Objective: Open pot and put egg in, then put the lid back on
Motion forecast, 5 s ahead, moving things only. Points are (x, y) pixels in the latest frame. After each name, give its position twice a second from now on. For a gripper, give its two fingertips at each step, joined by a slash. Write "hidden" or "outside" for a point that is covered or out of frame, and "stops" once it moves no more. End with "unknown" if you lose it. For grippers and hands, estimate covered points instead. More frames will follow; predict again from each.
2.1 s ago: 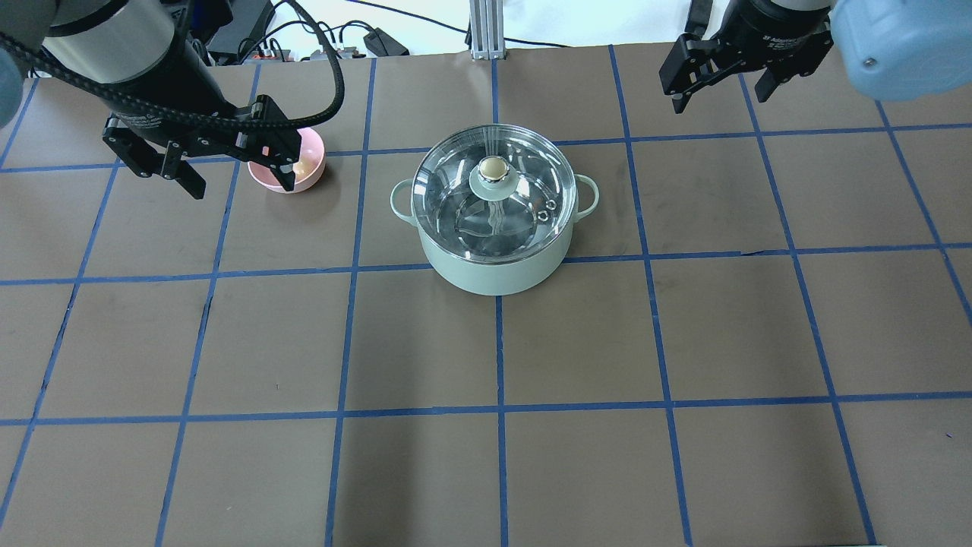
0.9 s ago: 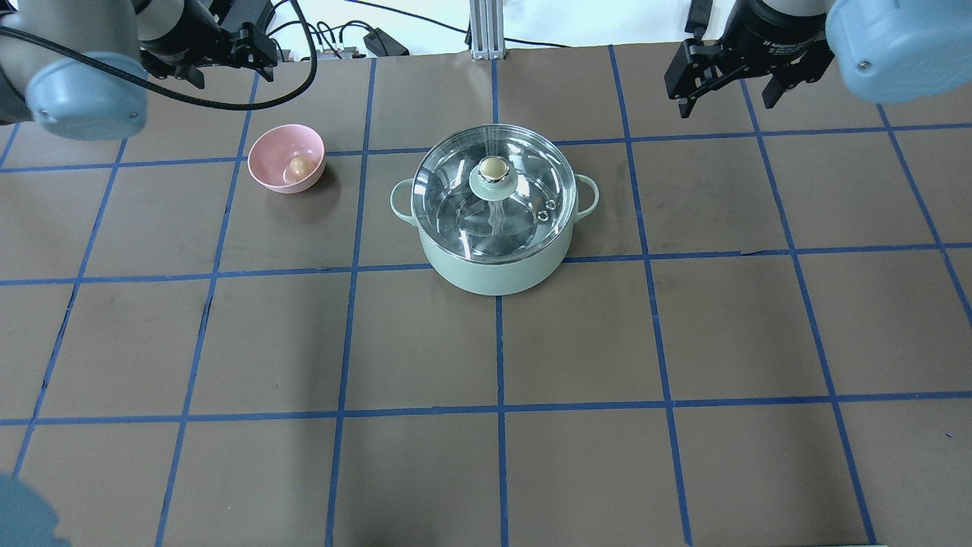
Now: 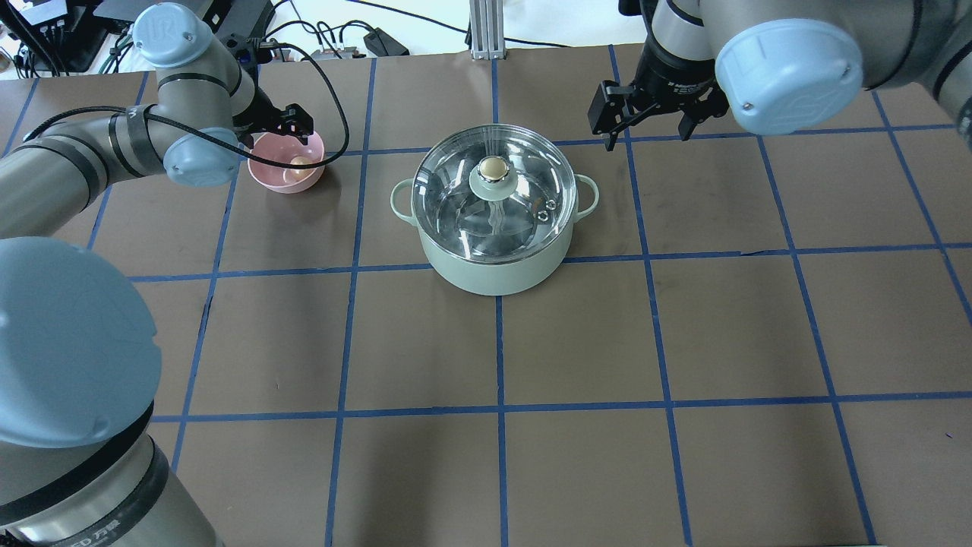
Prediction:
brown egg: (299, 166) (299, 166) (299, 166) (299, 166) (295, 170) (291, 172) (288, 169) (282, 159) (276, 149) (292, 150) (315, 154)
robot's left gripper: (255, 142)/(304, 138) (262, 155)/(310, 151) (266, 162)/(313, 158) (268, 167)/(315, 165) (272, 172)/(316, 170) (280, 176)/(312, 175) (280, 176)/(310, 174) (283, 174)/(306, 173) (270, 153)/(295, 152) (266, 141)/(295, 140) (300, 157)/(332, 153)
robot's right gripper: (616, 148)/(685, 138) (569, 130)/(637, 128) (541, 131)/(608, 135) (507, 141)/(571, 143) (481, 153)/(543, 156) (473, 165)/(534, 168) (472, 169)/(532, 172) (471, 173)/(530, 176) (470, 181)/(527, 183) (481, 191)/(521, 193) (488, 186)/(519, 187)

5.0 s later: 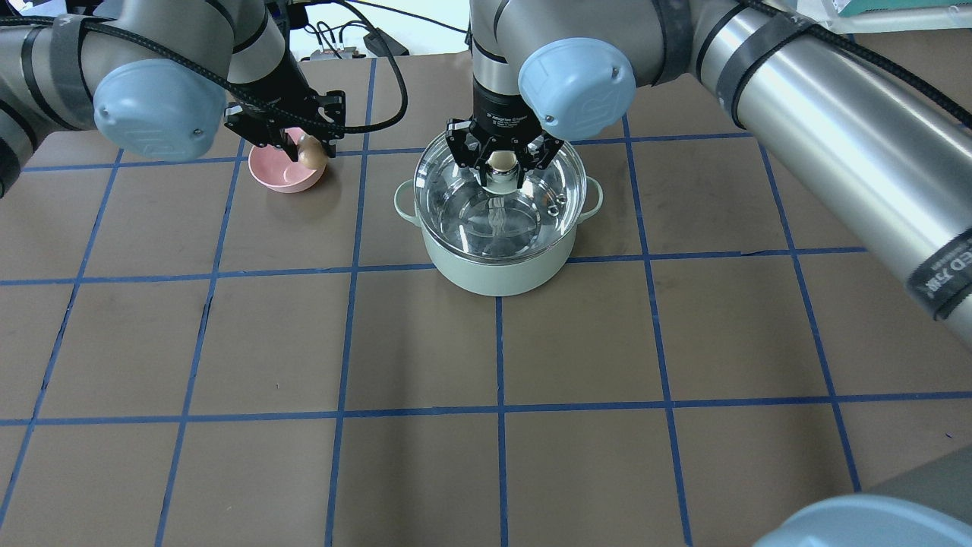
brown egg: (311, 153) (362, 155) (412, 157) (449, 165) (473, 178) (491, 190) (491, 200) stops
glass pot lid with knob: (500, 191) (585, 166) (671, 141) (720, 128) (736, 126) (740, 126) (716, 130) (691, 134) (610, 146) (552, 156) (530, 169)
robot's left gripper: (298, 155)/(330, 151) (310, 165)/(343, 162) (352, 165)/(383, 158) (462, 179)/(490, 172) (475, 193)/(503, 186) (468, 190)/(514, 176) (464, 184)/(515, 168) (348, 178)/(404, 163) (236, 195)/(308, 176) (227, 200)/(305, 185) (230, 199)/(307, 190)
robot's right gripper: (488, 186)/(519, 187) (524, 163)/(559, 163) (652, 130)/(689, 128) (729, 118)/(767, 113) (745, 117)/(783, 111) (744, 118)/(781, 112) (727, 120)/(764, 115) (691, 126)/(728, 122) (607, 141)/(643, 138) (532, 155)/(566, 153) (493, 170)/(525, 169)

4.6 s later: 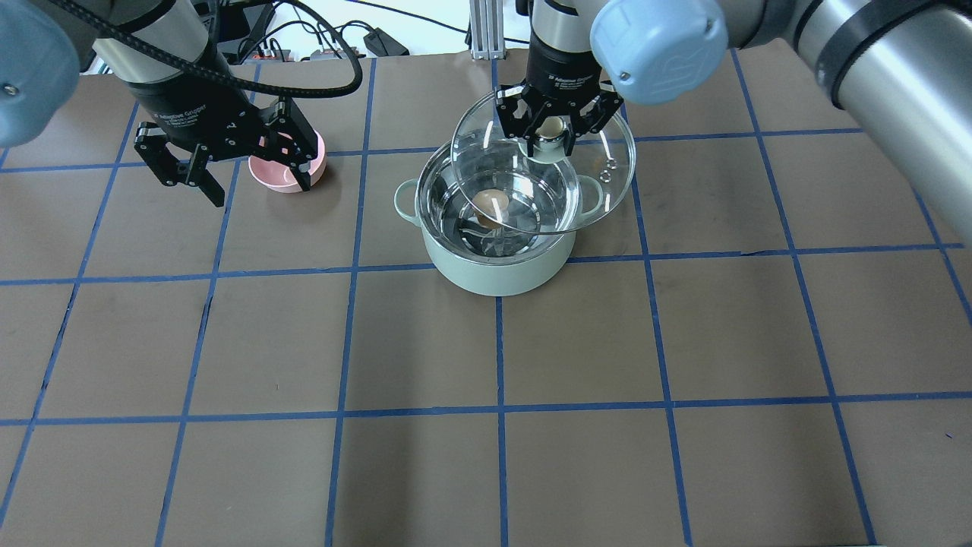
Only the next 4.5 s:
glass pot lid with knob: (544, 158) (527, 171) (510, 184) (498, 193) stops
robot's right gripper: (523, 157)/(556, 155) (491, 172)/(522, 171) (486, 183)/(517, 183) (486, 190)/(517, 189) (486, 192)/(516, 191) (485, 189)/(517, 188) (471, 181)/(533, 179) (503, 163)/(570, 159) (624, 124)/(698, 119) (699, 121)/(779, 112)

